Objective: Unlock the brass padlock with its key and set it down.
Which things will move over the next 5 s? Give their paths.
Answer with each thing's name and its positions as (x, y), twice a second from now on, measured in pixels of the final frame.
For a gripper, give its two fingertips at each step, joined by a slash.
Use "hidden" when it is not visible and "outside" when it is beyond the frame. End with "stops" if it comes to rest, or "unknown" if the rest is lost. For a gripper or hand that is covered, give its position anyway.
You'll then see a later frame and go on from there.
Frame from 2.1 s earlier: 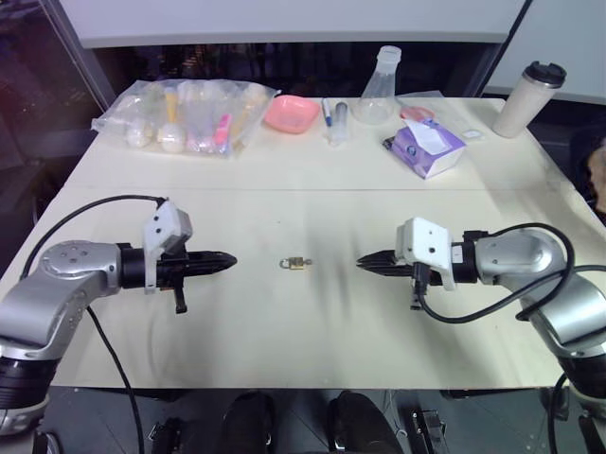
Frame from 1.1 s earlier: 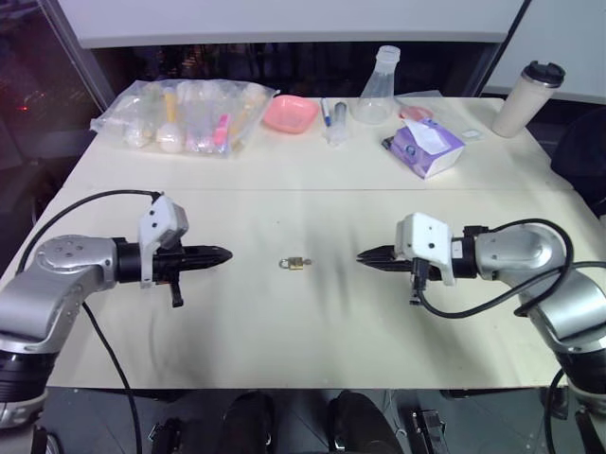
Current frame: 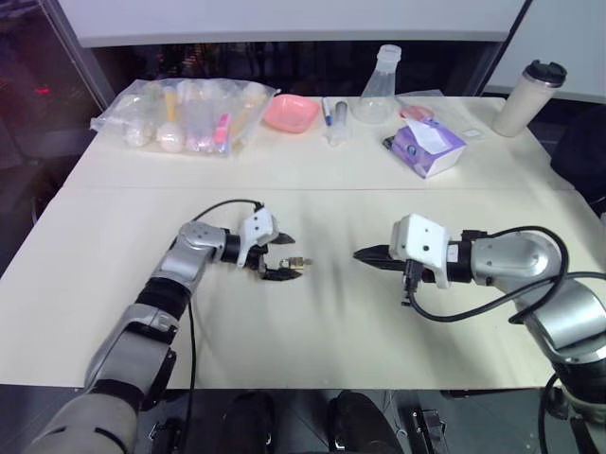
brass padlock: (293, 264) (293, 264) (290, 254) (285, 238) (286, 238) (287, 239) (287, 240) (287, 241) (290, 242) stops
small silver key: (308, 262) (308, 263) (305, 254) (301, 239) (301, 239) (302, 240) (303, 241) (304, 242) (306, 242) stops
left gripper: (295, 241)/(303, 274) (300, 252)/(302, 273) (299, 250)/(298, 262) (294, 235)/(293, 248) (296, 235)/(295, 248) (296, 235)/(295, 249) (296, 235)/(295, 250) (296, 236)/(295, 252) (299, 236)/(298, 251) (301, 235)/(299, 250) (303, 235)/(303, 251)
right gripper: (353, 253)/(353, 256) (356, 252)/(356, 255) (339, 237)/(342, 255) (311, 220)/(317, 254) (302, 230)/(305, 245) (298, 238)/(300, 242) (299, 239)/(306, 253) (301, 238)/(310, 257) (301, 239)/(302, 242) stops

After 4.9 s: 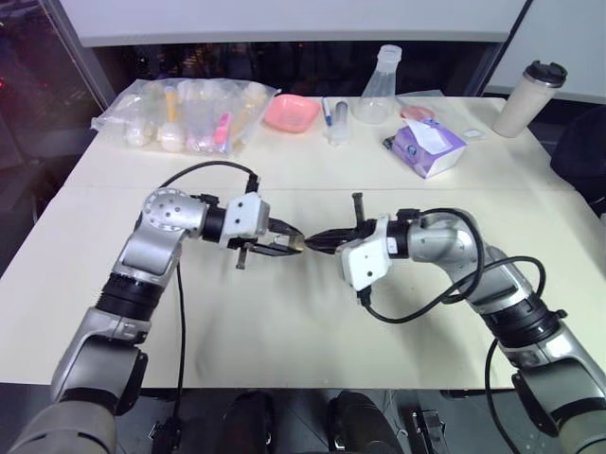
brass padlock: (293, 242) (294, 239) (294, 235) (291, 233) (287, 233) (294, 232) (294, 232) (295, 230) (295, 228) (307, 234) (308, 242)
small silver key: (309, 243) (309, 239) (309, 235) hidden hidden hidden hidden hidden hidden hidden (322, 253)
left gripper: (303, 236)/(303, 252) (304, 232)/(303, 248) (302, 229)/(302, 245) (302, 226)/(300, 242) (302, 219)/(302, 248) (277, 185)/(284, 228) (287, 221)/(287, 225) (288, 230)/(288, 233) (287, 225)/(287, 228) (248, 237)/(248, 240) (250, 234)/(250, 237)
right gripper: (305, 241)/(306, 244) (302, 233)/(305, 242) (293, 219)/(302, 243) (289, 232)/(291, 236) (285, 229)/(287, 236) (293, 228)/(295, 236) (294, 228)/(296, 236) (294, 226)/(297, 234) (293, 226)/(295, 234) (304, 231)/(307, 238) (303, 225)/(307, 255)

